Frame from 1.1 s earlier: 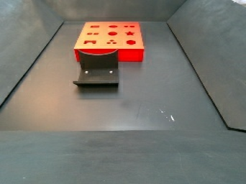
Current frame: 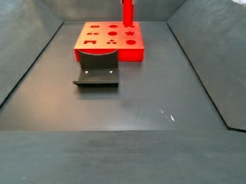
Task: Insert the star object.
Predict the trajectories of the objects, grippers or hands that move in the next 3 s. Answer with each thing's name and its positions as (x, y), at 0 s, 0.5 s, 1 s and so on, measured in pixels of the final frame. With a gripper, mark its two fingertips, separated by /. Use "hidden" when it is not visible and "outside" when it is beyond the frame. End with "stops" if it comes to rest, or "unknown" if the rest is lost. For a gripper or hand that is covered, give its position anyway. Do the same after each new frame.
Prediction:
red star-shaped peg: (128, 11) (129, 15) (130, 19) (130, 23) (131, 26) (131, 29) (130, 31)
robot gripper: (121, 3)/(134, 4) (122, 8)/(135, 9) (123, 13)/(136, 14) (124, 17)/(136, 18) (125, 21)/(137, 22) (125, 24)/(137, 26) (125, 27)/(136, 28)

